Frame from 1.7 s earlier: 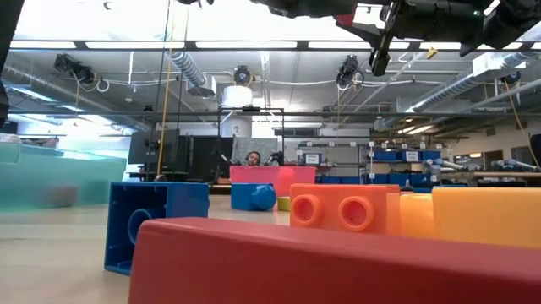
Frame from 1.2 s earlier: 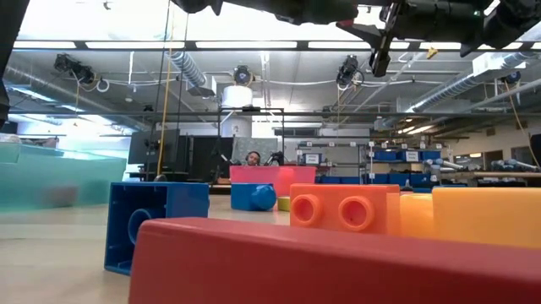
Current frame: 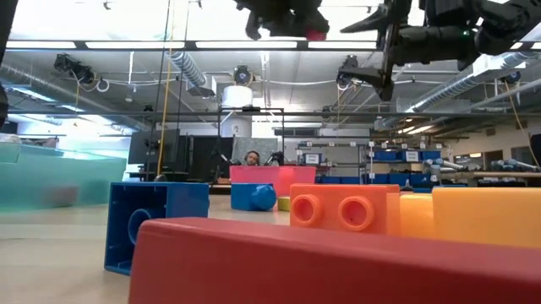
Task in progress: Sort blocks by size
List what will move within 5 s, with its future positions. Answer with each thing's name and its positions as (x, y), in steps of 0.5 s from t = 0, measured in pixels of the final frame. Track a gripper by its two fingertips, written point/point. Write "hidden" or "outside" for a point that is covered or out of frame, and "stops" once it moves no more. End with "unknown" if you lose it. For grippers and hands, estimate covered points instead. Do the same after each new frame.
small red block: (315, 33) (194, 75) (96, 109) hidden hidden hidden hidden hidden hidden hidden hidden
robot's left gripper: (315, 34)/(327, 29) (182, 90)/(194, 86) (83, 128)/(98, 126) (47, 163)/(65, 162) (51, 155)/(78, 153) (106, 123)/(129, 116) (113, 138)/(128, 135) (105, 166)/(110, 166) (120, 162)/(124, 167) (110, 183)/(110, 187) (111, 186)/(109, 189)
robot's right gripper: (341, 33)/(339, 71) (342, 46)/(342, 81) (342, 47)/(342, 82) (342, 48)/(342, 82) (341, 50)/(342, 83) (341, 50)/(342, 83) (341, 51)/(342, 83) (339, 55)/(342, 85) stops

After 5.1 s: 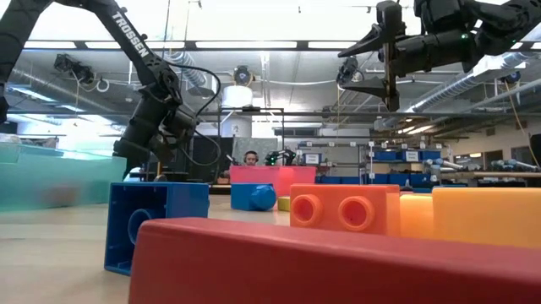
blue toy brick: hidden hidden (130, 177) (161, 145) (204, 119) (253, 130) (266, 155) hidden hidden hidden hidden
robot's left gripper: (113, 187)/(112, 190) (112, 187)/(111, 189) (113, 175)/(114, 177) (134, 149)/(141, 147) (203, 117)/(213, 113) (250, 133)/(260, 128) (256, 164)/(266, 160) (255, 164)/(266, 160) (261, 150)/(277, 144) (282, 114)/(297, 109) (313, 126)/(328, 118)
robot's right gripper: (338, 56)/(342, 86) (337, 57)/(342, 86) (337, 58)/(342, 87) (337, 58)/(342, 86) (337, 55)/(341, 83) (338, 53)/(341, 82) (339, 51)/(340, 81) (339, 51)/(340, 81) (337, 53)/(340, 81) (337, 51)/(344, 74) (374, 83)/(389, 93)

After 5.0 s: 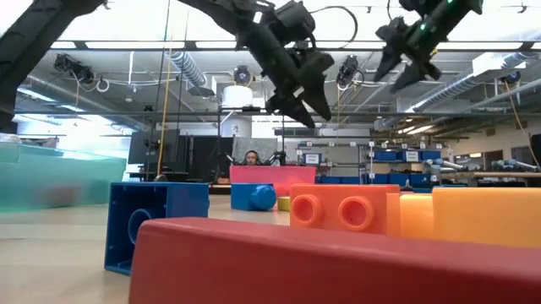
small pink block: hidden hidden hidden hidden (413, 187) (391, 135) (356, 48) hidden hidden hidden (272, 3)
robot's left gripper: (313, 126)/(328, 118) (285, 94)/(299, 77) (270, 76)/(282, 51) (270, 76)/(282, 51) (270, 76)/(282, 51) (273, 71)/(282, 50) (275, 66)/(283, 46) (292, 7)/outside outside outside outside
robot's right gripper: (374, 83)/(389, 93) (382, 152)/(398, 154) (394, 181)/(411, 181) (397, 196)/(413, 194) (399, 197)/(406, 197) (385, 138)/(389, 139) (345, 40)/(349, 45) outside outside outside outside

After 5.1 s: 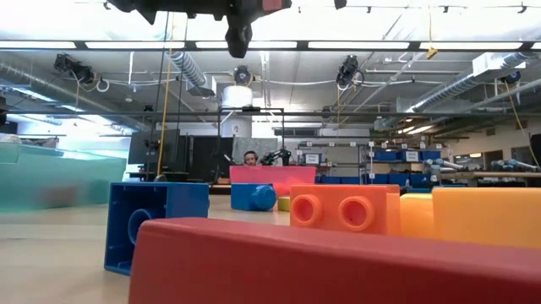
small pink block: (272, 3) (211, 3) (162, 4) hidden hidden hidden hidden hidden hidden hidden hidden
robot's left gripper: outside (257, 29)/(260, 23) outside outside outside outside outside outside (173, 104)/(196, 86) (227, 120)/(265, 91) (192, 119)/(218, 111)
robot's right gripper: outside (352, 14)/(357, 28) (393, 61)/(394, 77) (386, 54)/(384, 69) (383, 52)/(381, 69) (380, 43)/(377, 60) (380, 43)/(377, 60) (381, 41)/(378, 59) (385, 39)/(381, 56) (389, 36)/(384, 54) (369, 40)/(368, 55)

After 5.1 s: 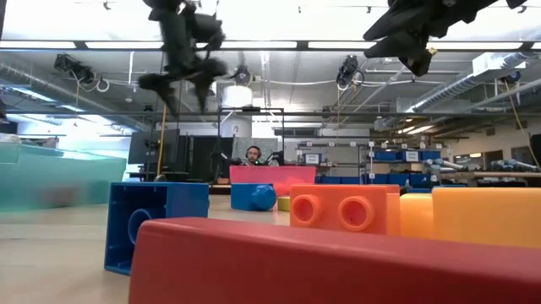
robot's left gripper: (176, 119)/(201, 114) (139, 133)/(151, 134) (124, 164)/(125, 165) (114, 180)/(111, 181) (115, 180)/(111, 181) (115, 165)/(114, 166) (132, 161)/(149, 164) (127, 168)/(146, 173) (122, 177)/(140, 182) (129, 172)/(146, 176) (126, 182)/(138, 187)
robot's right gripper: (363, 41)/(364, 56) (349, 48)/(353, 60) (342, 46)/(346, 58) stops

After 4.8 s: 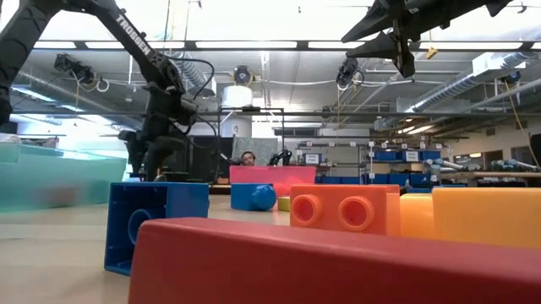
robot's left gripper: (135, 174)/(149, 178) (127, 183)/(139, 188) (132, 185)/(141, 188) (133, 185)/(139, 187) (135, 186)/(138, 187) (134, 185)/(137, 186) (131, 184)/(139, 187) (151, 171)/(162, 174) (154, 172)/(171, 174) (152, 180)/(170, 182) (149, 182)/(163, 184)

